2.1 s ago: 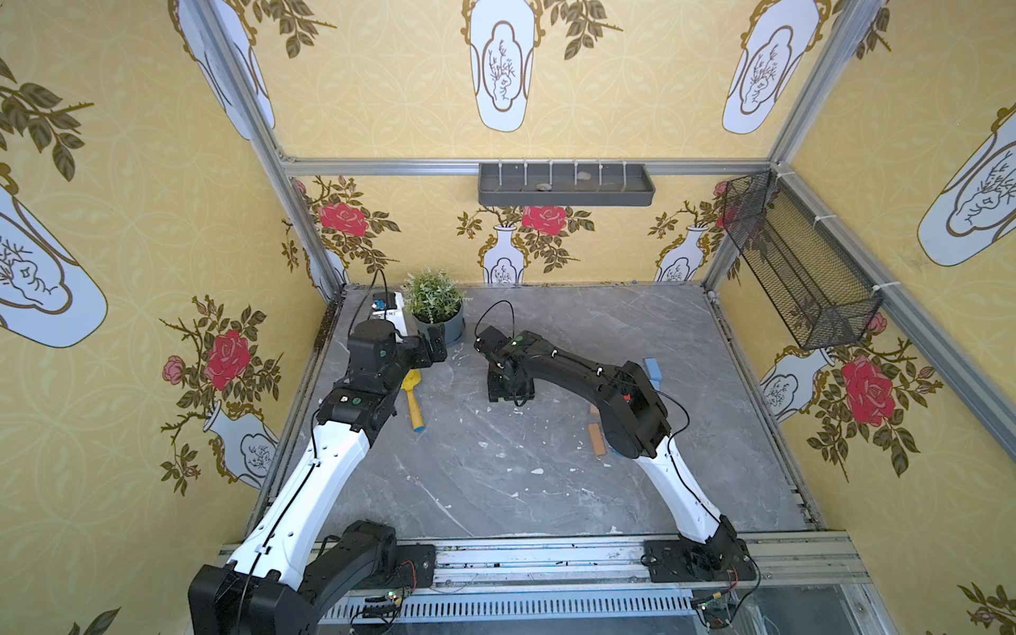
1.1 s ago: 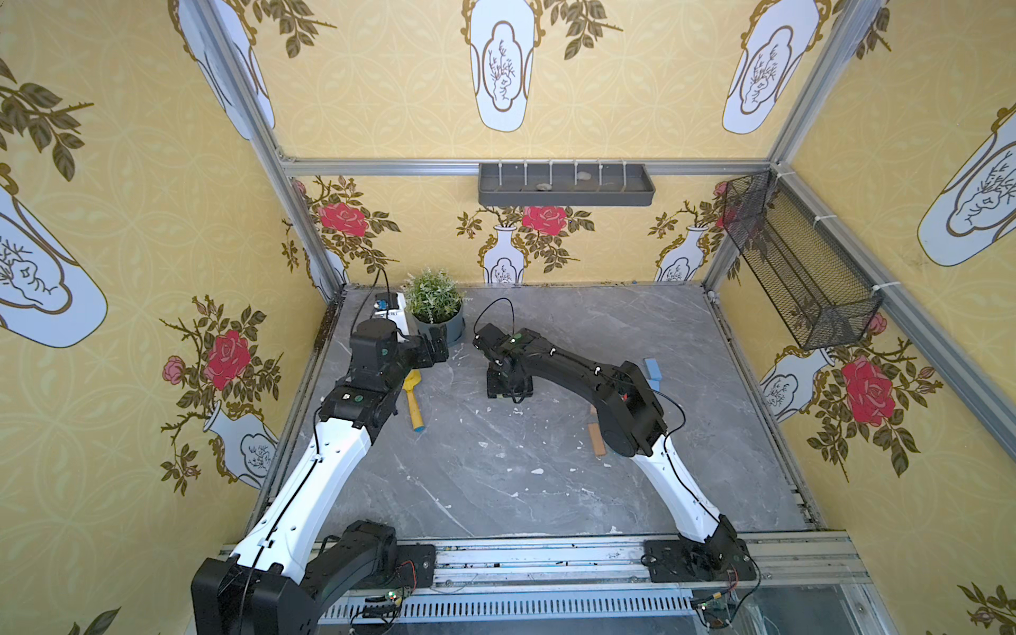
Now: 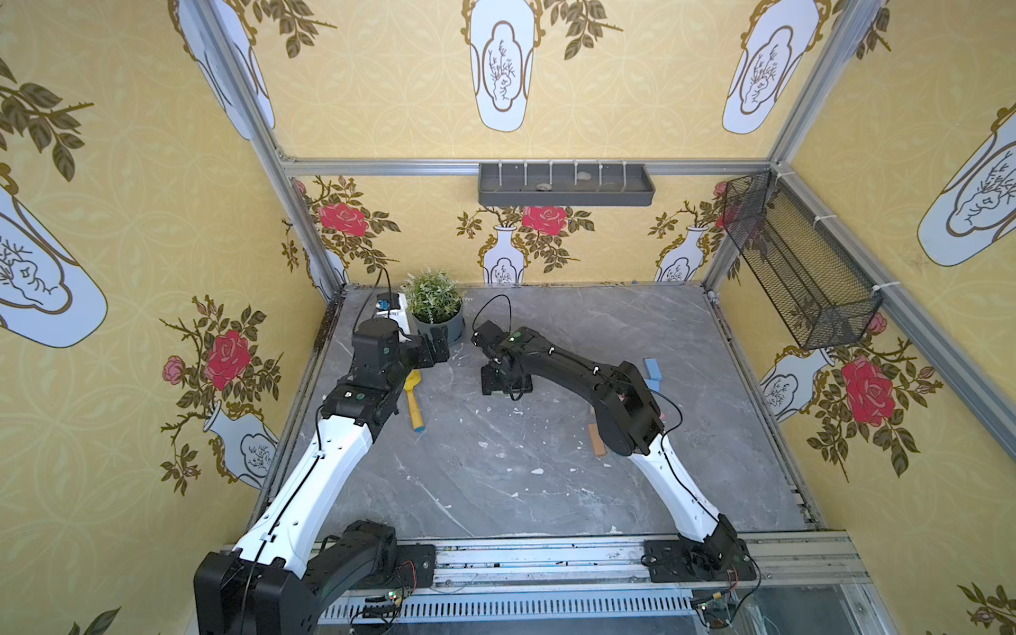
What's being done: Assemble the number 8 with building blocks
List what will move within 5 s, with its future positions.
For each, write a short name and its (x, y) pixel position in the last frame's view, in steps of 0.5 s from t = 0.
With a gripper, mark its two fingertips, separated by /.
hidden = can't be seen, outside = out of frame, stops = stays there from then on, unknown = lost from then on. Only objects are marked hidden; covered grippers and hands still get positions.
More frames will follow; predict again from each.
left gripper: (446, 357)/(443, 327) (447, 357)/(444, 327) (448, 357)/(444, 327) (480, 356)/(486, 327) (525, 362)/(541, 335) (529, 365)/(545, 338) (529, 366)/(545, 339) (527, 365)/(543, 338) (527, 365)/(543, 338) (527, 365)/(543, 338) (520, 365)/(532, 336)
right gripper: (486, 392)/(529, 391) (488, 386)/(530, 385) (490, 381)/(531, 379) (562, 373)/(602, 387) (633, 368)/(670, 398) (641, 359)/(682, 394) (642, 353)/(683, 387) (638, 353)/(675, 384) (639, 355)/(670, 381) (643, 357)/(666, 375) (632, 351)/(656, 366)

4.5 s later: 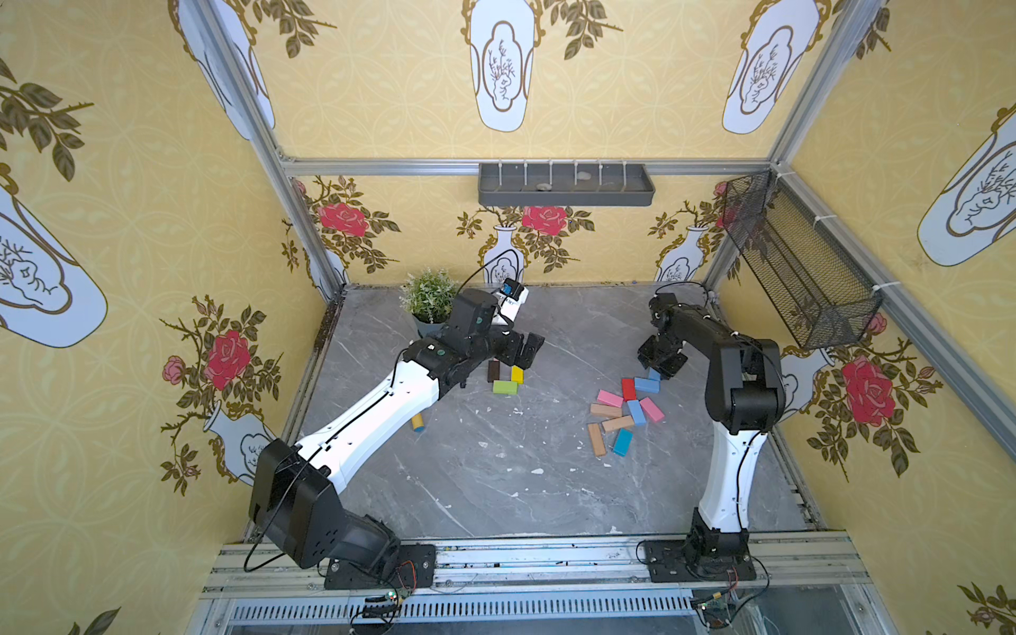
light blue block: (652, 367) (642, 359) (588, 373) (531, 394) (507, 404) (497, 407) stops
left gripper: (527, 365)/(543, 338) (519, 365)/(532, 336) (494, 363)/(502, 332) (473, 362)/(476, 330) (468, 361)/(469, 329) (466, 360)/(467, 329) (466, 360)/(467, 329) (466, 361)/(468, 329) (482, 362)/(488, 331) (529, 367)/(547, 340) (567, 377)/(590, 353)
right gripper: (643, 357)/(665, 375) (632, 350)/(655, 366) (575, 367)/(600, 375) (518, 390)/(545, 393) (494, 401)/(521, 404) (485, 404)/(514, 407) (484, 402)/(516, 406) (491, 395)/(527, 401) (537, 379)/(577, 391) (611, 372)/(651, 401) (641, 384)/(679, 420)

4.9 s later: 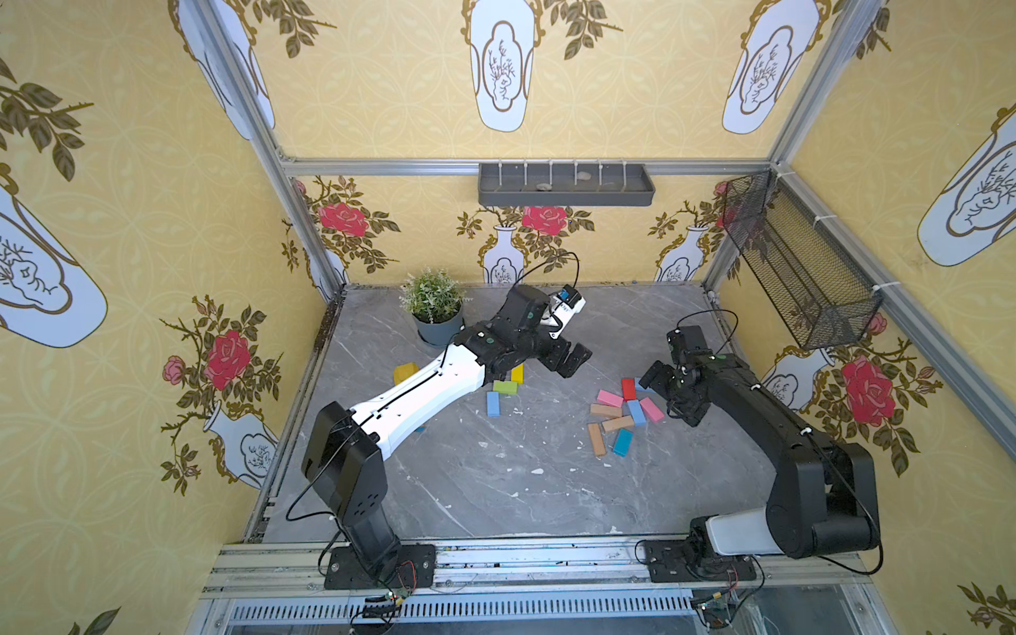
pink block: (651, 410) (651, 410) (650, 410) (649, 411) (651, 414) (651, 416) (652, 418) (655, 422) (653, 425) (653, 422) (617, 406)
left gripper: (568, 376)/(592, 352) (564, 378)/(586, 354) (562, 377)/(582, 352) (560, 376)/(579, 351) (560, 376)/(579, 351) (560, 376)/(579, 351) (560, 378)/(578, 351) (559, 378)/(578, 351) (558, 378)/(577, 351) (556, 378)/(575, 351) (541, 374)/(556, 344)
right gripper: (641, 383)/(678, 418) (640, 389)/(683, 425) (639, 391)/(680, 425) (638, 393)/(678, 425) (638, 394)/(678, 425) (638, 396)/(678, 432) (638, 398)/(675, 433) (641, 403)/(672, 431) (644, 406)/(668, 428) (649, 404)/(669, 423) (610, 392)/(633, 407)

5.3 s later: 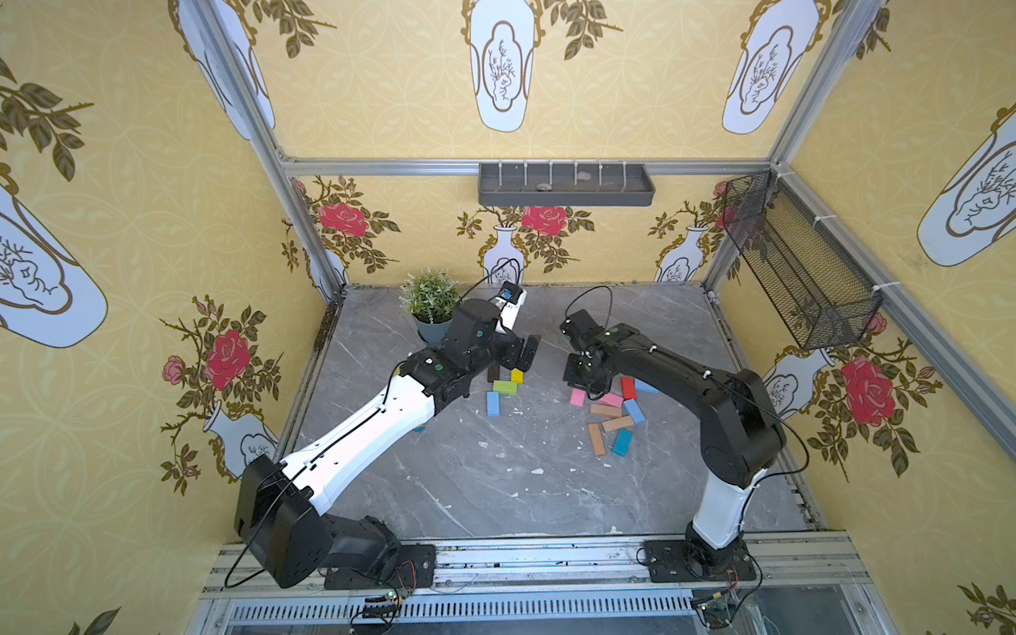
pink block: (578, 394) (541, 407) (535, 410) (535, 410) (535, 410) (535, 410) hidden hidden hidden hidden hidden
left gripper: (527, 370)/(538, 338) (486, 368)/(493, 334) (486, 367)/(494, 333) (502, 378)/(516, 354) (524, 397)/(546, 388) (535, 411)/(563, 411) (533, 416)/(562, 416) (532, 416)/(559, 416) (530, 418)/(556, 418) (530, 418)/(554, 418) (522, 419)/(546, 419)
right gripper: (568, 383)/(594, 394) (530, 395)/(555, 401) (522, 394)/(556, 399) (551, 392)/(585, 400) (600, 395)/(626, 408) (628, 400)/(649, 416) stops

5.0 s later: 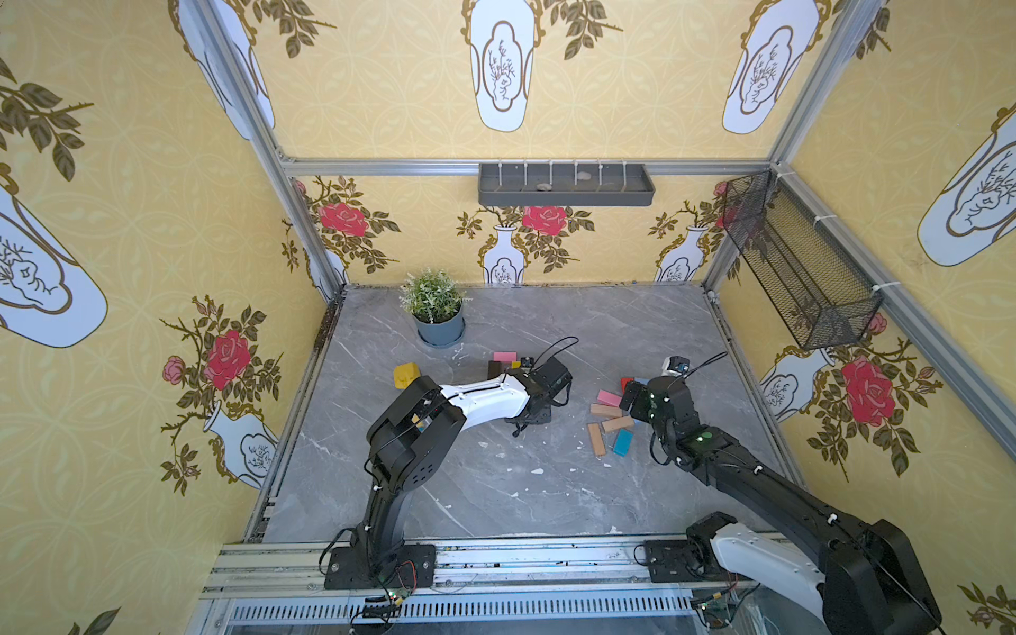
left gripper: (522, 419)/(546, 419) (514, 416)/(538, 416) (514, 414)/(538, 414) (514, 413)/(538, 413) (513, 413)/(537, 413) (513, 413)/(537, 413) (517, 401)/(536, 393) (523, 381)/(536, 360) (529, 360)/(535, 327) (528, 367)/(532, 329) (531, 377)/(536, 340)
right gripper: (624, 406)/(645, 419) (624, 406)/(645, 419) (624, 406)/(645, 419) (624, 406)/(645, 419) (624, 406)/(645, 419) (624, 406)/(645, 419) (622, 404)/(644, 417) (618, 399)/(642, 413) (614, 394)/(640, 409) (619, 384)/(650, 402) (628, 375)/(663, 395)

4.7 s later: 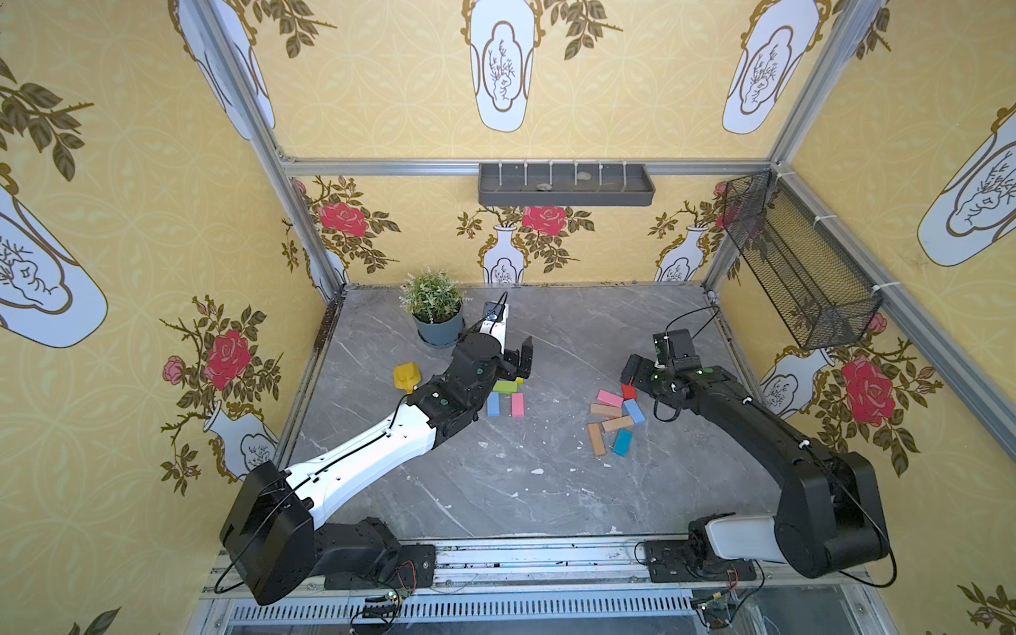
left gripper: (525, 376)/(530, 338) (535, 378)/(540, 341) (535, 378)/(540, 341) (535, 378)/(540, 343) (534, 378)/(539, 342) (533, 378)/(538, 341) (529, 376)/(532, 340) (518, 375)/(518, 339) (499, 376)/(497, 341) (480, 377)/(475, 343) (470, 378)/(463, 344)
right gripper: (624, 379)/(657, 398) (630, 371)/(667, 392) (635, 376)/(668, 395) (634, 379)/(666, 396) (633, 379)/(663, 396) (635, 379)/(660, 394) (633, 378)/(657, 392) (613, 385)/(638, 397) (565, 407)/(593, 414) (517, 430)/(549, 431) (492, 441)/(525, 440)

